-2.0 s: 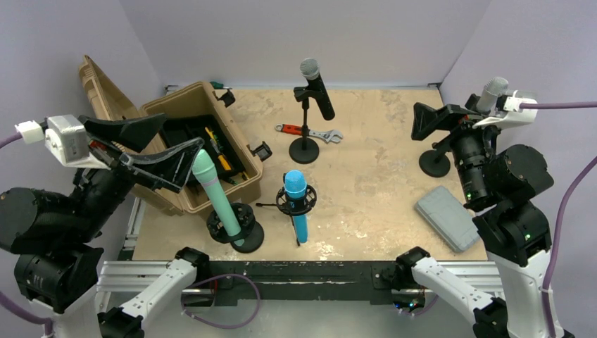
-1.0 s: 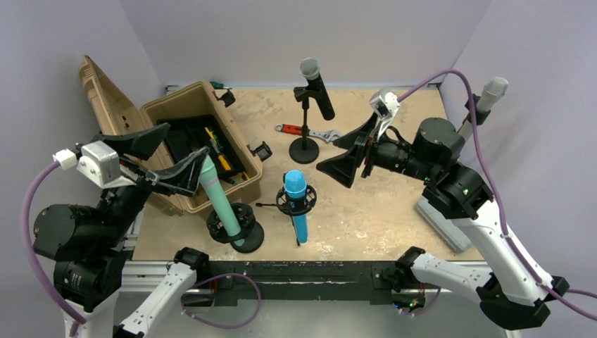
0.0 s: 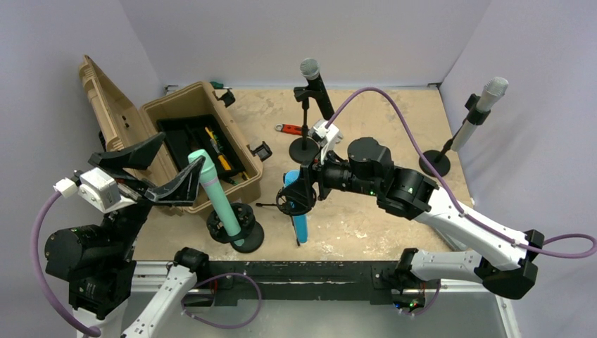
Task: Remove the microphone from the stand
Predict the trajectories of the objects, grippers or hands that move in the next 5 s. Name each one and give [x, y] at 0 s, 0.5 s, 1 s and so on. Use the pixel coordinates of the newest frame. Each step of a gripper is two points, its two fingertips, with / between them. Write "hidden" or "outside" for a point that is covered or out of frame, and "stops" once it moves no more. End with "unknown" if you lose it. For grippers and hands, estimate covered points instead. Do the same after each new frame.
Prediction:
blue microphone: [298, 204] [297, 200] [297, 173] [313, 121] [393, 112] [372, 132] [367, 121] [360, 117] [357, 120] [357, 120] [368, 120]
robot's left gripper: [165, 132]/[201, 154] [166, 131]/[203, 153] [166, 133]/[202, 154] [166, 133]/[202, 154] [167, 133]/[203, 155] [171, 133]/[206, 155] [172, 133]/[207, 155] [173, 134]/[207, 155] [174, 132]/[207, 154] [176, 132]/[209, 153] [179, 131]/[211, 151]
robot's right gripper: [283, 190]/[296, 175] [287, 182]/[297, 171] [283, 144]/[296, 132] [314, 93]/[331, 85] [394, 81]/[415, 85] [365, 112]/[379, 112] [359, 86]/[371, 86] [352, 98]/[363, 97] [350, 97]/[362, 96] [345, 92]/[365, 91] [358, 85]/[385, 90]

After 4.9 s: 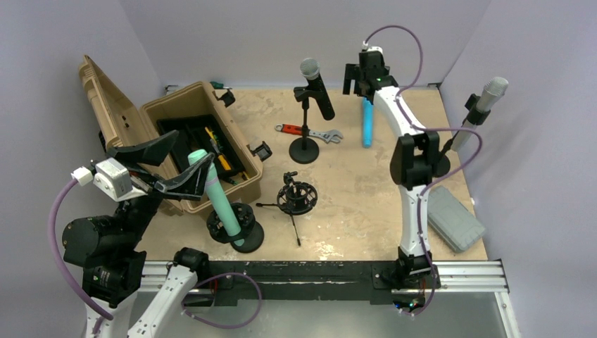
black tripod stand with shock mount: [295, 201] [295, 201] [295, 201] [295, 201] [295, 201] [295, 201] [295, 201] [295, 198] [294, 191] [293, 186] [291, 185]
robot's left gripper: [178, 131]/[211, 151] [181, 130]/[214, 151] [212, 126]/[235, 151] [259, 175]/[271, 199] [259, 168]/[276, 195] [281, 176]/[302, 204] [275, 178]/[297, 207] [275, 177]/[297, 206] [283, 176]/[304, 205] [284, 171]/[308, 198] [280, 171]/[304, 198]
robot's right gripper: [349, 89]/[375, 91] [356, 138]/[382, 144] [318, 195]/[333, 191] [300, 202]/[304, 195] [298, 205]/[299, 198] [295, 202]/[296, 196] [289, 199]/[289, 193] [290, 198]/[290, 196] [296, 184]/[298, 182] stops

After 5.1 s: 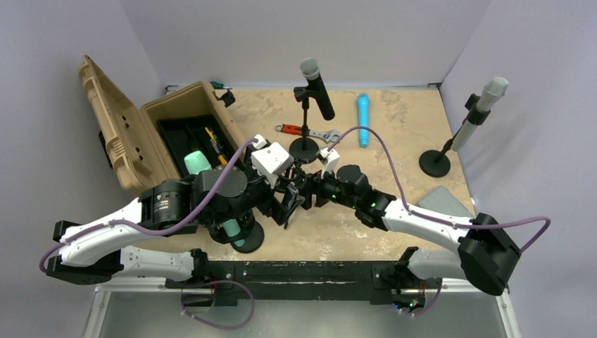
black tripod stand with shock mount: [291, 185] [292, 184] [292, 184] [292, 183] [293, 182] [295, 179] [299, 174] [301, 173] [300, 173] [299, 173] [296, 174]
robot's right gripper: [291, 195]/[304, 188] [299, 186]/[306, 185] [298, 187]/[304, 186] [298, 188]/[303, 187] [297, 180]/[303, 178] [296, 178]/[299, 176] [309, 171]/[313, 170] [307, 175]/[319, 172] [303, 177]/[312, 176] stops

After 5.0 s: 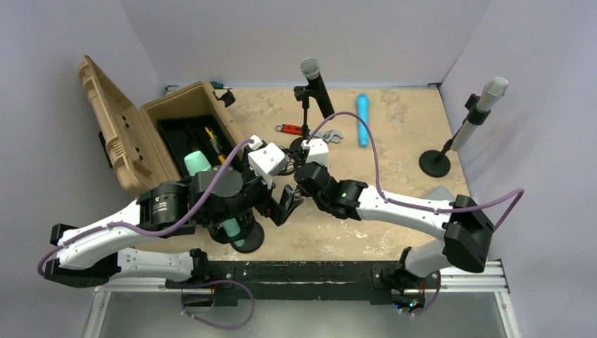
black tripod stand with shock mount: [296, 174] [294, 174] [293, 174] [287, 175] [283, 181] [283, 181] [283, 181] [283, 180] [296, 164] [283, 160] [283, 159]
robot's right gripper: [303, 177]/[308, 176] [308, 177]/[320, 175] [302, 180]/[309, 179] [309, 181]/[310, 181] [304, 180]/[310, 179] [286, 186]/[299, 180] [297, 194]/[313, 187] [300, 199]/[311, 196] [309, 189]/[312, 189] [288, 186]/[295, 186] [307, 164]/[321, 163]

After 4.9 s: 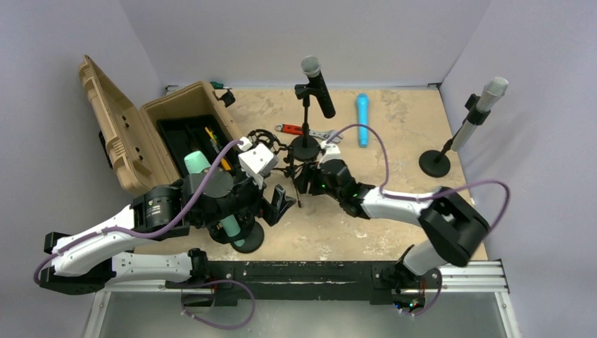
black microphone with silver head: [319, 86] [319, 86] [324, 85] [338, 94] [356, 102] [356, 125] [348, 139] [344, 146] stops
black round-base stand with clip: [305, 129] [305, 129] [306, 128] [316, 131] [337, 141] [335, 164] [328, 179] [325, 186] stops
robot's left gripper: [271, 174]/[294, 199] [272, 176]/[295, 201] [270, 175]/[294, 201] [273, 175]/[296, 200] [276, 178]/[298, 203] [283, 177]/[305, 202] [291, 180]/[313, 204] [292, 174]/[315, 197] [295, 167]/[319, 190] [296, 168]/[320, 190] [300, 163]/[324, 183]
robot's right gripper: [295, 181]/[309, 179] [306, 144]/[320, 143] [301, 118]/[308, 118] [311, 118]/[314, 118] [337, 125]/[340, 126] [335, 154]/[338, 153] [319, 176]/[328, 173] [321, 192]/[336, 188] [328, 150]/[351, 145] [327, 134]/[352, 127] [325, 129]/[348, 121]

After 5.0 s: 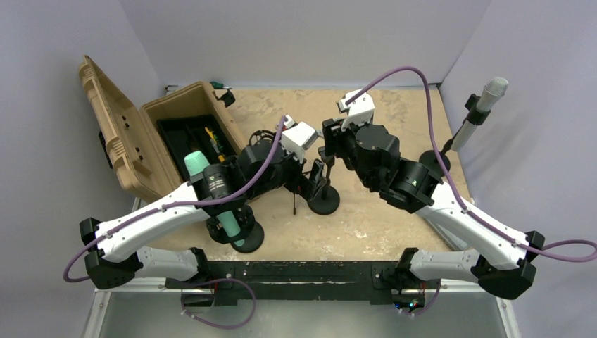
black microphone with silver head: [342, 145] [343, 145] [346, 144] [346, 144] [346, 144] [366, 139] [388, 137] [392, 143] [380, 130] [380, 125] [380, 122]
robot's left gripper: [301, 160]/[325, 179] [308, 151]/[330, 169] [319, 147]/[334, 160] [317, 145]/[335, 159] [326, 150]/[331, 154] [324, 149]/[332, 155] [320, 149]/[334, 159] [314, 143]/[338, 164] [242, 120]/[267, 152] [184, 134]/[214, 163] [173, 137]/[205, 165]
robot's right gripper: [325, 127]/[346, 120] [327, 127]/[345, 121] [329, 128]/[347, 121] [330, 127]/[348, 122] [329, 127]/[347, 121] [355, 117]/[375, 115] [379, 112]/[399, 115] [381, 118]/[397, 120] [371, 107]/[385, 109] [374, 104]/[387, 106] [371, 100]/[383, 101]

